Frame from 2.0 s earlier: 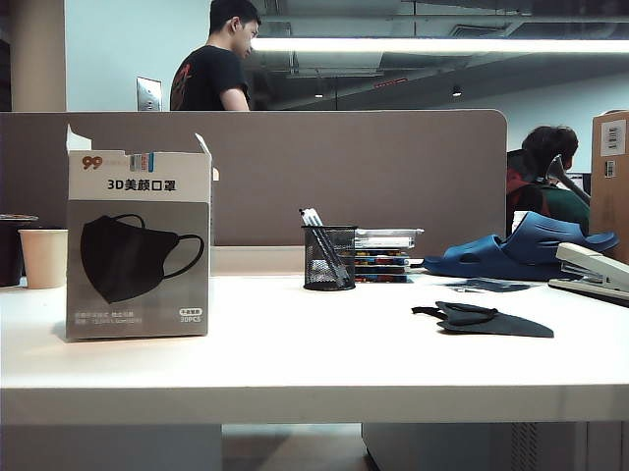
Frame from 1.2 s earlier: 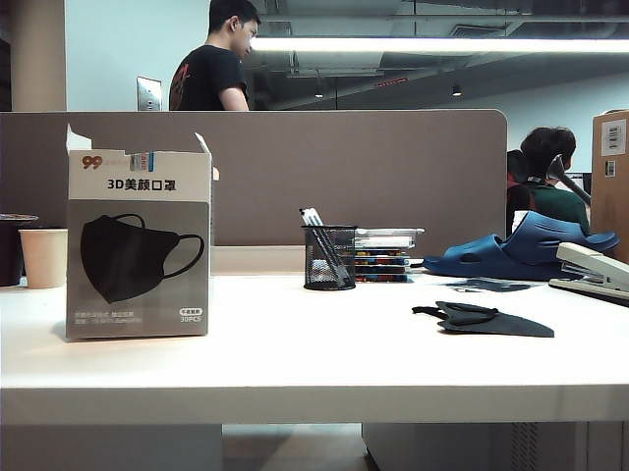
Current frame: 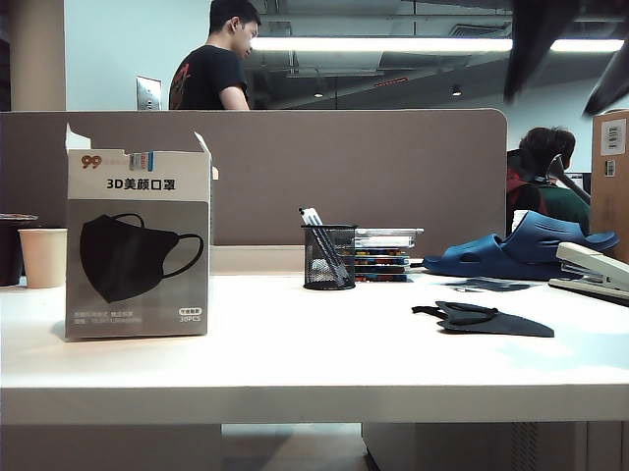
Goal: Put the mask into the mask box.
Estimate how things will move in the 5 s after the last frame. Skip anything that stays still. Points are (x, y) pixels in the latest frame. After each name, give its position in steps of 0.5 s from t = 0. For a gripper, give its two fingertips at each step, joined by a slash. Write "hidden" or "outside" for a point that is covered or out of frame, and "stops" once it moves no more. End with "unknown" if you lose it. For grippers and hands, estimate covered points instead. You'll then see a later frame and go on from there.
black face mask: (487, 320) (487, 320) (487, 320) (484, 317) (461, 295) (420, 229) (374, 133) (307, 66) (200, 40) (145, 71) (145, 107)
robot's right gripper: (505, 108)/(585, 123) (460, 251)/(533, 257) (451, 308)/(521, 307) (462, 324)/(517, 322) (461, 322)/(464, 322) (408, 238)/(411, 239) (375, 129)/(377, 131) (288, 45)/(290, 47) (193, 21)/(195, 23) (142, 43)/(145, 45) (145, 86)/(148, 88)

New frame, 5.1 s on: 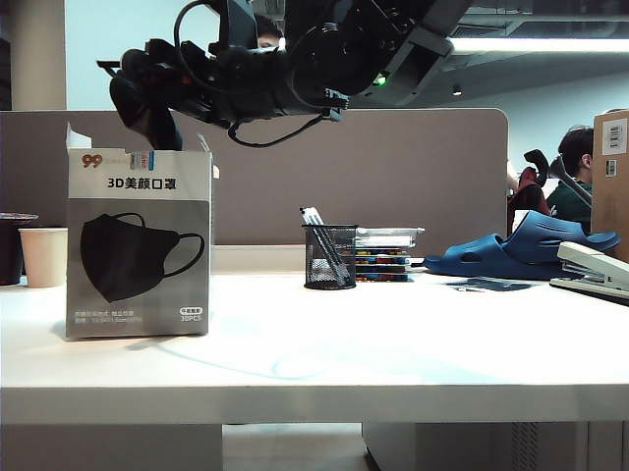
black face mask: (144, 111) (145, 111) (145, 109) (150, 117) (150, 90) (139, 101) (145, 104) (146, 109) (151, 135) (149, 134) (149, 147)
gray and white mask box: (139, 243) (139, 243) (139, 243) (139, 243) (139, 243) (139, 243) (139, 243) (141, 243) (151, 239) stops
robot's left gripper: outside outside outside outside outside (1, 79)/(27, 76) (37, 97)/(70, 93) (51, 139)/(84, 137) (68, 130)/(77, 130) (70, 132)/(73, 132) (69, 132)/(72, 132)
robot's right gripper: (147, 90)/(150, 91) (147, 90)/(151, 92) (136, 89)/(161, 99) (136, 92)/(176, 109) (137, 62)/(181, 83) (127, 78)/(174, 100) (130, 81)/(177, 101) (133, 82)/(179, 102) (133, 108)/(181, 123) (142, 115)/(191, 127) (154, 135)/(203, 145)

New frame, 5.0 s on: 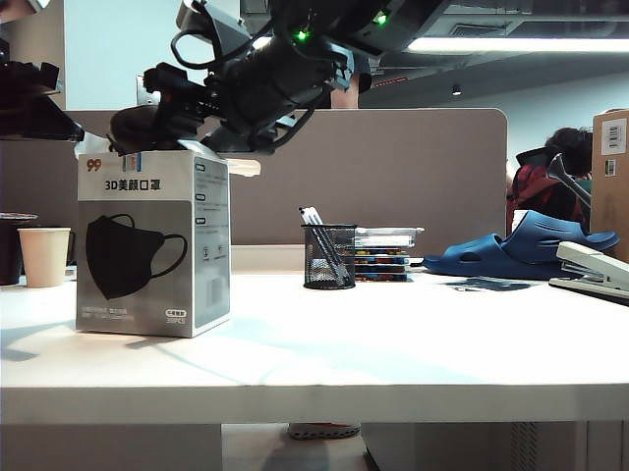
robot's left gripper: (69, 132)/(72, 132) (69, 132)/(72, 132) (69, 132)/(72, 132) (69, 132)/(71, 132) (57, 133)/(84, 132) (44, 103)/(87, 102) outside outside outside outside outside
robot's right gripper: (151, 135)/(200, 147) (189, 150)/(237, 153) (161, 152)/(196, 154) (138, 100)/(181, 111) (172, 112)/(209, 120) (267, 46)/(269, 47) outside outside outside outside outside

